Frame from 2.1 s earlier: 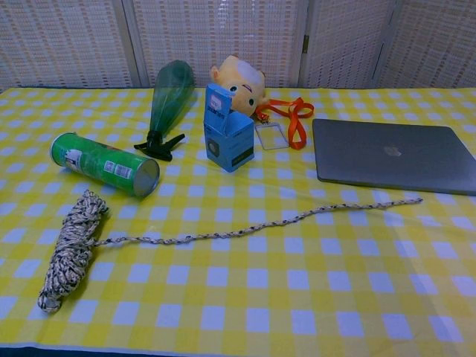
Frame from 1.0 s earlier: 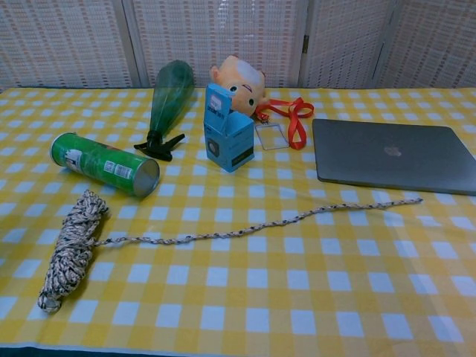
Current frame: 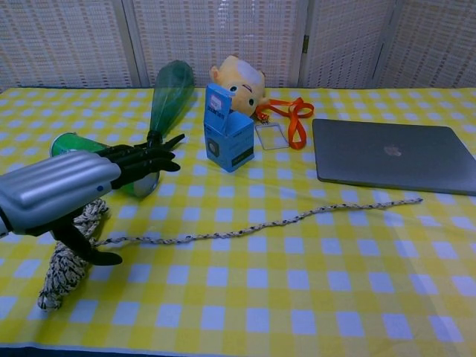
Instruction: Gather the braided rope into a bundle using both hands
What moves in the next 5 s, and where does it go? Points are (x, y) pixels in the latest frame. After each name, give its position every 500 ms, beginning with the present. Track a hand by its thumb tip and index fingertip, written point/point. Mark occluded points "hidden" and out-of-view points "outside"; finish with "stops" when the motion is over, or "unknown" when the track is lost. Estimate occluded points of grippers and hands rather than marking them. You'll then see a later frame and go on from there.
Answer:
speckled braided rope: (80, 247) (80, 247) (48, 229) (39, 222) (39, 222) (39, 222) (43, 217) (58, 198) (81, 185) (86, 187) (85, 193)
left robot hand: (121, 260)/(179, 168) (100, 267)/(152, 183) (42, 255)/(85, 173) (11, 241)/(46, 172) (11, 250)/(36, 202) (22, 242)/(39, 210) (32, 231)/(43, 209) (47, 211)/(56, 189) (65, 198)/(74, 174) (68, 202)/(78, 176) (67, 209)/(78, 183)
right robot hand: outside outside outside outside outside outside outside outside outside (357, 198)/(338, 184) (328, 215)/(314, 206)

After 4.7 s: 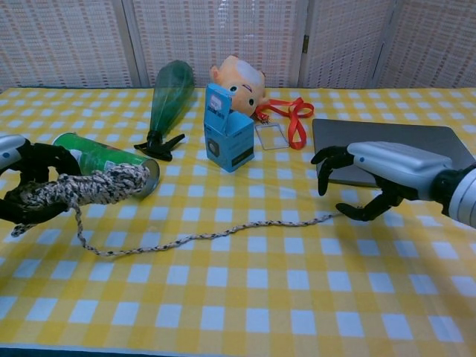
speckled braided rope: (86, 190) (84, 195) (84, 195) (81, 196) (82, 176) (119, 155) (173, 160) (201, 143) (160, 69) (107, 18) (95, 26)
left robot hand: (68, 206)/(79, 179) (66, 211)/(77, 185) (66, 210)/(77, 184) (63, 212)/(75, 186) (64, 192)/(74, 165) (99, 170)/(107, 143) (154, 178)/(162, 144) (172, 174)/(184, 126) (146, 90)/(147, 46) (107, 18)/(100, 1) (92, 32)/(81, 7)
right robot hand: (337, 206)/(322, 195) (322, 222)/(309, 213) (320, 225)/(310, 218) (316, 222)/(312, 218) (315, 211)/(312, 206) (272, 170)/(270, 165) (198, 90)/(195, 84) (209, 46)/(206, 40) (281, 85)/(278, 79) (316, 160)/(312, 155) (295, 173)/(290, 169)

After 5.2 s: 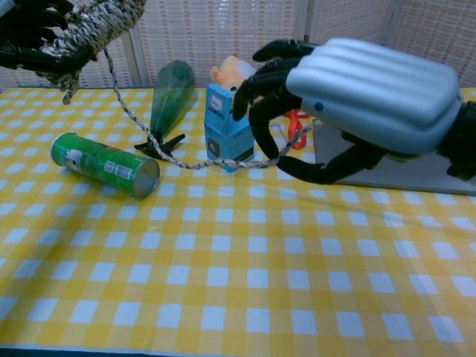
speckled braided rope: (97, 37) (131, 74) (158, 93) (123, 48) (85, 18) (70, 13) (98, 54) (123, 94) (144, 97) (162, 83) (170, 61)
left robot hand: (92, 51)/(77, 12) (123, 97)/(115, 57) (144, 123)/(143, 74) (115, 61)/(111, 21) (80, 14)/(77, 0) (71, 7)/(63, 0) (87, 74)/(76, 36) (109, 118)/(106, 77) (124, 123)/(126, 77) (135, 116)/(138, 62) (140, 100)/(140, 41)
right robot hand: (279, 162)/(274, 157) (160, 35)/(155, 27) (164, 14)/(158, 6) (233, 56)/(229, 48) (267, 116)/(263, 110) (267, 155)/(263, 150) (224, 120)/(219, 114) (156, 65)/(150, 57) (164, 51)/(159, 42) (187, 40)/(182, 32) (212, 60)/(205, 53)

